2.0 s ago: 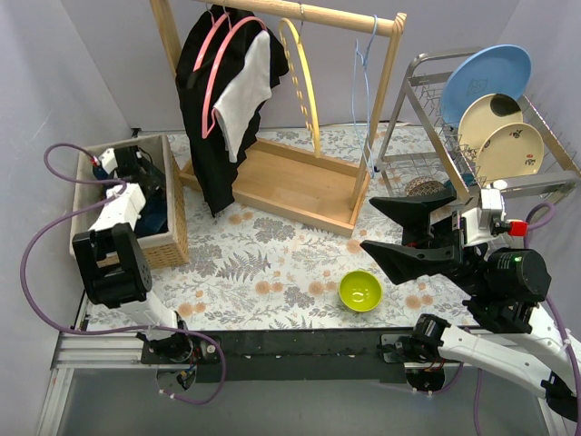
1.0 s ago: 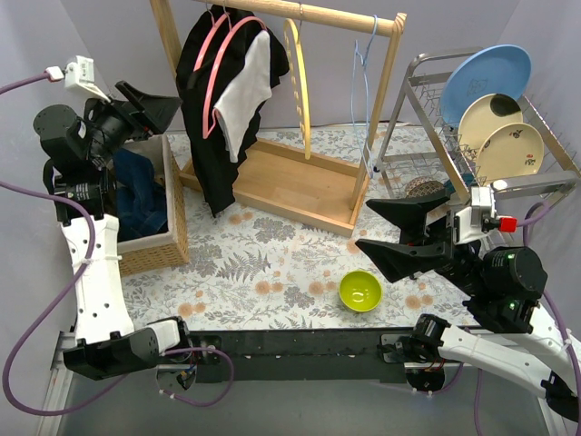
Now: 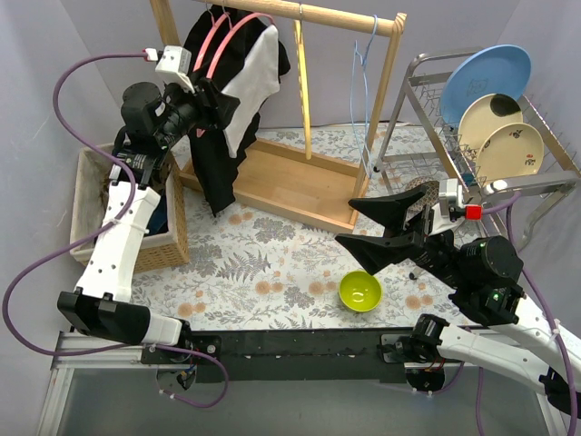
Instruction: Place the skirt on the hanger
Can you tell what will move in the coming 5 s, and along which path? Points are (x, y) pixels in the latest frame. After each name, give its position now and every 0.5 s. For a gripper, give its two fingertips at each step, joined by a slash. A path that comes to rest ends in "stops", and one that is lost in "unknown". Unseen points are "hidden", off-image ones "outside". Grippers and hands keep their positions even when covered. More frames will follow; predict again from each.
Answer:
white cloth: (251, 90) (246, 93) (251, 90) (245, 94) (248, 92) (251, 89) (248, 92) (247, 93) (248, 93) (249, 94) (254, 104)
black pleated skirt: (226, 102) (225, 102) (227, 100) (227, 100) (230, 97) (230, 96) (229, 96) (228, 96) (236, 96) (239, 97) (231, 100)
robot's left gripper: (216, 96)/(237, 99) (197, 66)/(224, 70) (209, 86)/(229, 87) (199, 77)/(227, 79) (179, 76)/(211, 76) (176, 88)/(210, 88) (162, 83)/(198, 82) (163, 81)/(198, 80) (188, 90)/(213, 92) (215, 92)/(219, 92) (221, 80)/(225, 80)
robot's right gripper: (335, 233)/(347, 201) (334, 232)/(347, 200) (337, 233)/(350, 200) (337, 230)/(351, 198) (337, 230)/(351, 198) (340, 231)/(354, 198) (343, 232)/(357, 199) (348, 233)/(362, 199) stops

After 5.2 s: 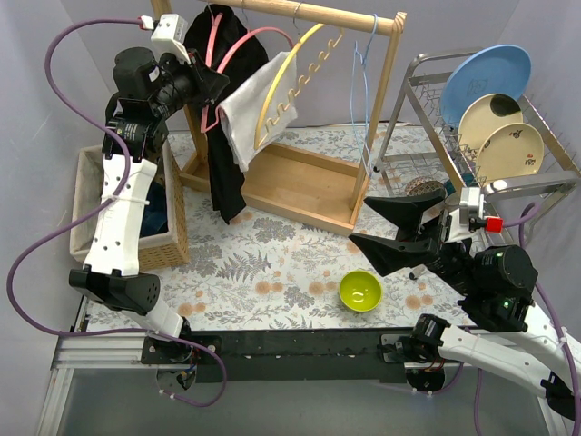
white cloth: (256, 108) (262, 104) (255, 105) (240, 111) (224, 128) (206, 159) (195, 173) (186, 174) (180, 176) (174, 179) (170, 177)
pink hanger: (244, 71) (248, 68) (239, 70) (225, 79) (206, 99) (182, 136) (169, 156) (161, 156) (150, 152) (139, 147) (127, 130)
robot's left gripper: (223, 77)/(226, 77) (227, 70)/(231, 70) (226, 66)/(229, 66) (211, 78)/(214, 79) (175, 110)/(179, 111) (155, 156)/(159, 156) (140, 173)/(144, 172) (135, 172)/(138, 171) (123, 169)/(127, 168) (108, 168)/(113, 167) (91, 161)/(96, 159)
robot's right gripper: (349, 232)/(363, 198) (352, 232)/(365, 199) (361, 228)/(373, 195) (359, 224)/(373, 193) (311, 215)/(323, 193) (242, 237)/(253, 219) (174, 261)/(196, 235) (178, 239)/(178, 239) (205, 222)/(205, 222) (203, 250)/(203, 250) (214, 264)/(214, 264)

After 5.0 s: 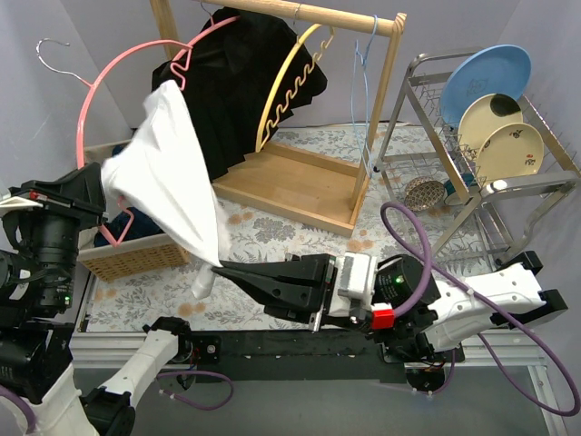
white cloth: (170, 177) (185, 175) (188, 258) (257, 318) (165, 176) (147, 198) (155, 208) (174, 212) (196, 225) (265, 233) (173, 189)
pink hanger: (126, 129) (140, 106) (102, 113) (104, 111) (52, 94) (35, 111) (48, 105) (88, 93) (81, 97) (72, 107) (71, 108)
yellow hanger: (289, 83) (292, 83) (291, 83) (293, 84) (293, 84) (293, 84) (296, 73) (292, 78) (309, 83) (301, 84) (287, 79)
robot's left gripper: (89, 161)/(94, 159) (98, 160)/(103, 157) (72, 152)/(77, 149) (76, 144)/(81, 142) (16, 148)/(20, 146) outside/(1, 172) (10, 182)/(12, 181) (67, 165)/(71, 164) (58, 164)/(62, 163) (39, 179)/(42, 178) (54, 175)/(57, 174)
robot's right gripper: (215, 265)/(215, 265) (222, 237)/(222, 237) (202, 232)/(202, 232) (211, 196)/(211, 196) (170, 132)/(170, 132) (128, 122)/(128, 122) (125, 129)/(125, 129) (144, 163)/(144, 163) (181, 173)/(181, 173) (266, 168)/(266, 168) (140, 133)/(140, 133)

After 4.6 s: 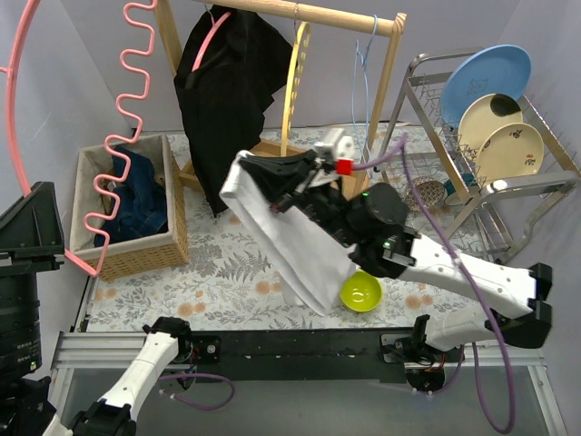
white cloth: (286, 234) (133, 173) (142, 188) (150, 197) stops
pink hanger: (73, 109) (71, 107) (103, 107) (132, 113) (170, 122) (219, 112) (243, 91) (264, 74) (273, 68) (274, 70) (267, 75)
yellow hanger: (294, 85) (284, 76) (287, 75) (291, 76) (290, 77) (289, 80) (293, 83) (299, 79) (304, 76) (297, 75) (296, 78)
robot's left gripper: (44, 178)/(47, 177) (39, 177)/(43, 176) (69, 171)/(72, 169) (91, 167)/(97, 166) (116, 152)/(122, 152) (172, 120)/(176, 122) (197, 96)/(202, 98) (217, 77)/(222, 79) (222, 73)/(257, 92) (142, 122)/(188, 118) (137, 218)/(166, 194)
robot's right gripper: (242, 157)/(242, 157) (133, 129)/(133, 129) (162, 193)/(163, 193) (168, 206)/(182, 190) (203, 211)/(219, 187) (264, 215)/(279, 182) (294, 220)/(308, 185) (299, 221)/(315, 185) (307, 223)/(322, 186) (323, 227)/(337, 193) (340, 233)/(353, 200)

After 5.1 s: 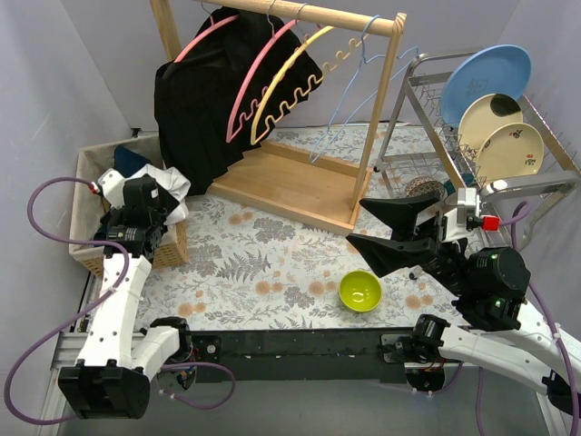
white cloth: (152, 195) (146, 194) (135, 199) (136, 194) (136, 195) (134, 195) (132, 196) (130, 197) stops
pink hanger: (263, 76) (267, 77) (270, 79) stops
robot's left gripper: (136, 226)/(162, 200) (115, 195)/(117, 192) (128, 236)/(130, 233) (89, 195)/(109, 163) (119, 92)/(150, 86) (175, 89)/(197, 96) (202, 85)/(221, 93) (209, 89)/(213, 90) (208, 81)/(213, 83) (204, 74)/(208, 75) (200, 84)/(205, 86)
robot's right gripper: (347, 232)/(359, 200) (347, 232)/(359, 201) (347, 231)/(360, 200) (350, 233)/(362, 203) (345, 233)/(359, 203) (350, 227)/(367, 195) (346, 224)/(363, 192) (347, 223)/(364, 191) (347, 223)/(363, 192) (345, 221)/(360, 191) (349, 202)/(367, 173)

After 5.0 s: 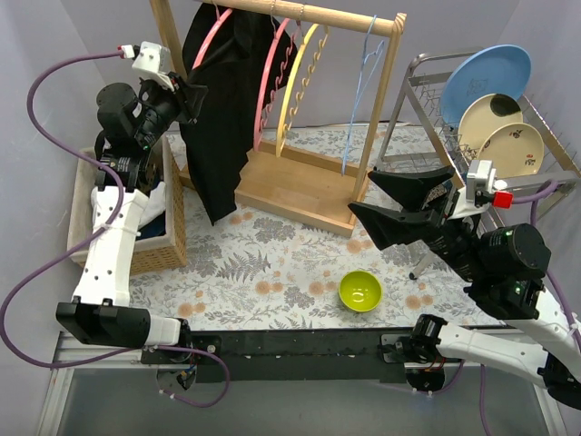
black pleated skirt: (227, 105) (219, 122) (215, 142) (219, 167) (217, 172) (219, 156) (222, 126) (219, 126) (224, 129) (236, 125) (237, 124)
pink hanger: (273, 78) (273, 78) (275, 78) (278, 76) (279, 78) (284, 79) (291, 80) (291, 80) (288, 80) (292, 80) (298, 80)
pink hanger: (215, 59) (210, 74) (207, 92) (208, 113) (209, 121) (208, 111) (206, 91) (205, 85) (215, 88) (227, 99) (228, 107)
yellow hanger: (299, 85) (298, 85) (297, 84) (296, 83) (296, 83) (302, 84) (310, 84) (306, 85) (302, 85) (305, 85) (310, 85)
robot's left gripper: (200, 85)/(204, 86) (195, 91)/(200, 92) (181, 132)/(187, 133) (178, 168)/(183, 170) (181, 180)/(186, 183) (185, 185)/(190, 188) (153, 190)/(196, 216) (148, 192)/(191, 206) (181, 199)/(183, 200) (180, 194)/(182, 195) (169, 178)/(171, 178)
robot's right gripper: (348, 201)/(366, 172) (317, 180)/(333, 161) (251, 154)/(270, 137) (200, 151)/(212, 143) (180, 147)/(194, 140) (172, 139)/(174, 139) (162, 113)/(162, 113) (162, 112)/(162, 112) (175, 112)/(175, 112) (191, 120)/(191, 120) (205, 125)/(205, 125)

